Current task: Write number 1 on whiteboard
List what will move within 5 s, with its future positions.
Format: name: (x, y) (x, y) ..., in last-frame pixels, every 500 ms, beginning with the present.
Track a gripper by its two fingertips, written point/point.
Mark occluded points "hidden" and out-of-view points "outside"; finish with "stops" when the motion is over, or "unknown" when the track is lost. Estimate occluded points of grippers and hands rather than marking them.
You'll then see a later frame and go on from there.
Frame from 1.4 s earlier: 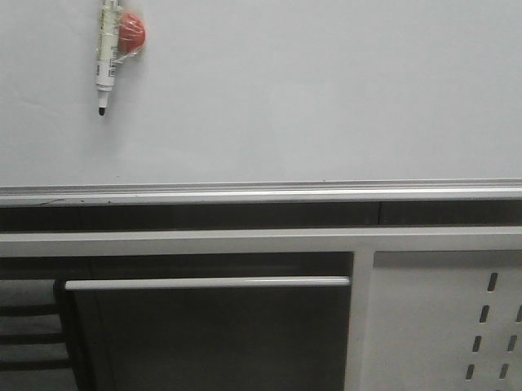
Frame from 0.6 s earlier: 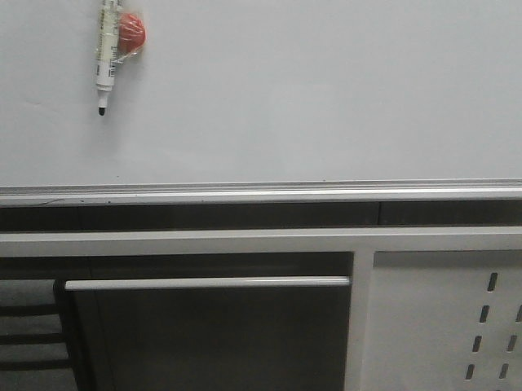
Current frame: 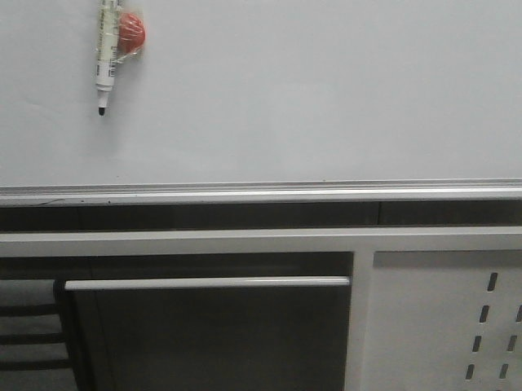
white marker with taped red magnet: (113, 37) (113, 37) (113, 37) (113, 37) (113, 37) (113, 37) (118, 37) (175, 65) (261, 110) (305, 130) (314, 130)
robot's left gripper: outside outside outside outside outside (105, 21)/(140, 18) (120, 17)/(128, 17) (187, 67)/(191, 70) (294, 146)/(299, 154) (296, 120)/(302, 127) (303, 138)/(309, 145)

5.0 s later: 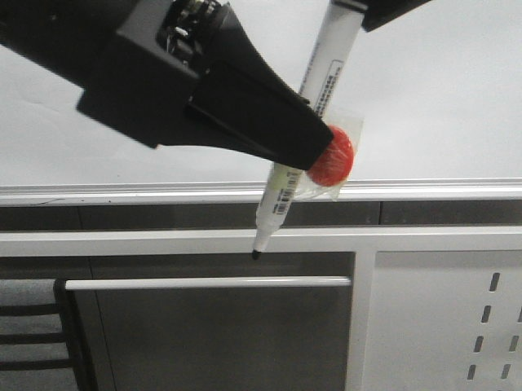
white marker with taped red magnet: (314, 130) (341, 103) (368, 76) (399, 49) (446, 27) (440, 1) (377, 1) (339, 19) (326, 23) (289, 25) (258, 35)
robot's left gripper: (303, 138)/(309, 145) (316, 117)/(322, 124) (283, 45)/(311, 57) outside outside outside outside outside outside outside (225, 49)/(246, 39)

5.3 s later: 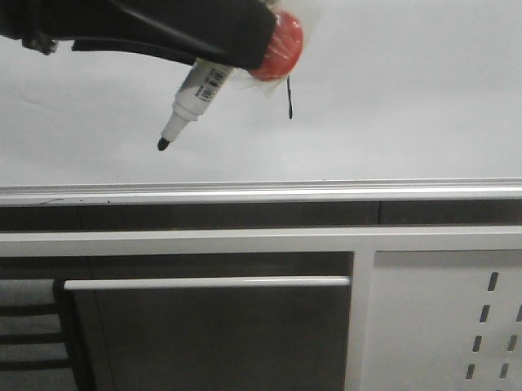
white marker with taped red magnet: (245, 29) (213, 26) (181, 24) (149, 21) (171, 38) (178, 53) stops
robot's left gripper: (233, 60)/(249, 56) (228, 60)/(234, 60) (99, 22)/(108, 22) (152, 21)/(161, 25) (168, 45)/(177, 49) (172, 56)/(180, 61) (164, 56)/(191, 70) outside/(124, 10) outside stops

